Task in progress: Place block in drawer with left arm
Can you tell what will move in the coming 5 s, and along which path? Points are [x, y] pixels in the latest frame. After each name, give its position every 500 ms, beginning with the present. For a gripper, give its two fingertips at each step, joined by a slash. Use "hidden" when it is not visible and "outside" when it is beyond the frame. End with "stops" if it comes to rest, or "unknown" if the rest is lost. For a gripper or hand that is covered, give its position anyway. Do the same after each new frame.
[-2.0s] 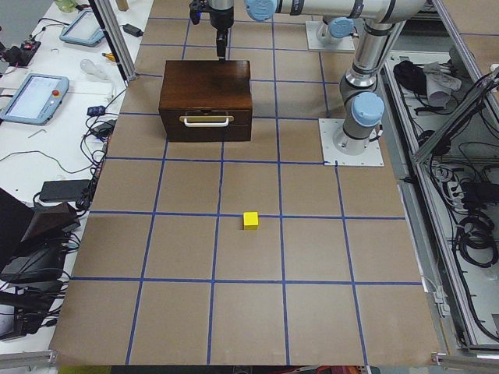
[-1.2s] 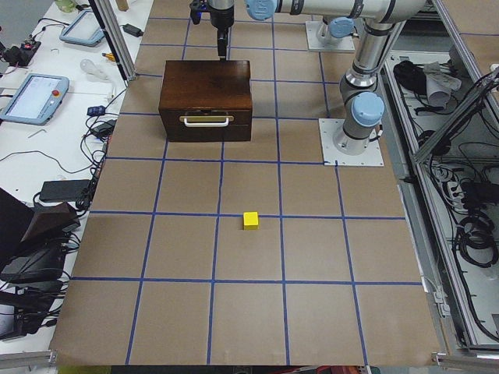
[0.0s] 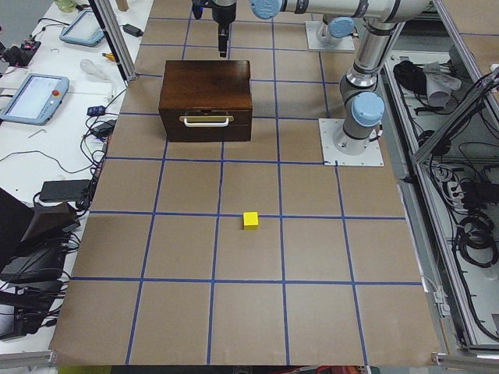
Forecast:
robot's left gripper: [224, 64]/[225, 46] [217, 96]/[216, 77] [214, 123]/[213, 101] [207, 139]/[207, 117] [210, 142]/[209, 121] [209, 146]/[208, 125] stops

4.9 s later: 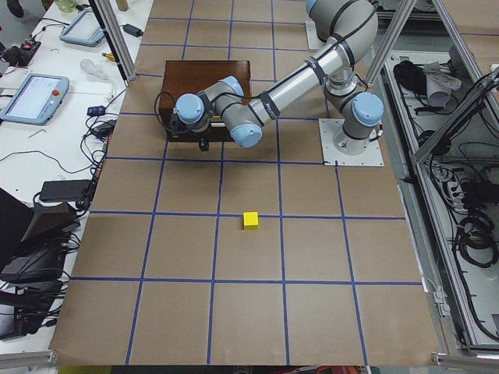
wooden drawer with white handle: [207, 115] [207, 115] [207, 115] [207, 116] [207, 117] [207, 119] [206, 122] [206, 125] [206, 128] [206, 130] [206, 132]
robot's left gripper: [207, 146]/[206, 124] [207, 146]/[206, 125] [207, 147]/[206, 126] [208, 150]/[208, 129] [208, 152]/[208, 131] [210, 155]/[209, 134] [212, 162]/[210, 141] [212, 165]/[210, 143] [211, 168]/[209, 146] [211, 172]/[210, 151] [210, 174]/[209, 152]

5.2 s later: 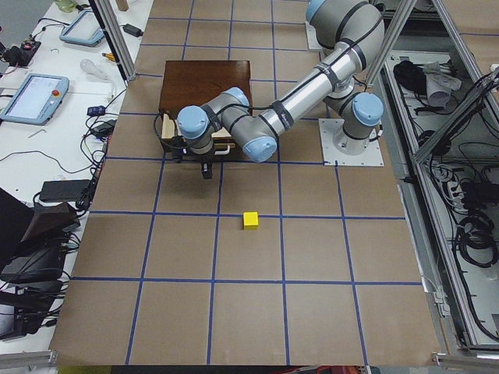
robot's left gripper: [210, 175]/[208, 153] [212, 182]/[214, 159] [221, 198]/[232, 176] [227, 211]/[246, 195] [228, 216]/[251, 208] [237, 221]/[260, 216] [238, 221]/[262, 217] [240, 222]/[263, 217] stops

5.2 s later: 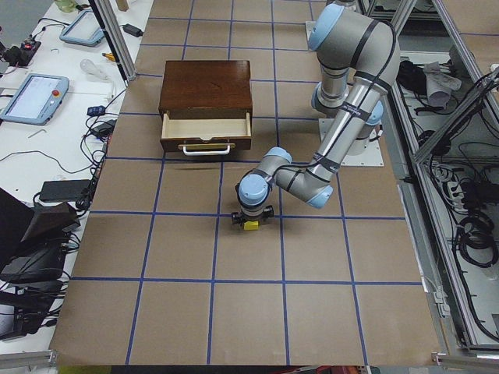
yellow block: [250, 221] [250, 221] [250, 220] [250, 220] [245, 213] [229, 185] [215, 159] [204, 135] [199, 122] stops
robot's left gripper: [241, 224]/[263, 220] [242, 224]/[261, 221] [245, 224]/[258, 222] [244, 223]/[257, 222] [241, 220]/[254, 220] [225, 193]/[240, 194] [205, 151]/[220, 153] [195, 128]/[210, 130] [192, 125]/[206, 125] [191, 124]/[205, 124] [194, 126]/[208, 125]

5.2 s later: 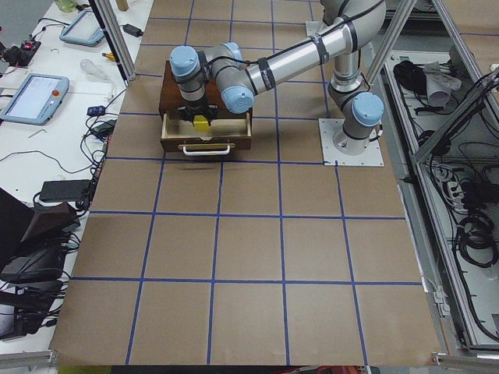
robot's left gripper: [196, 126]/[210, 125] [196, 127]/[209, 127] [198, 129]/[211, 128] [200, 130]/[213, 129] [197, 130]/[215, 129] [193, 121]/[212, 120] [191, 106]/[210, 99] [196, 89]/[214, 77] [205, 79]/[216, 66] [213, 67]/[215, 52] [221, 62]/[220, 46]

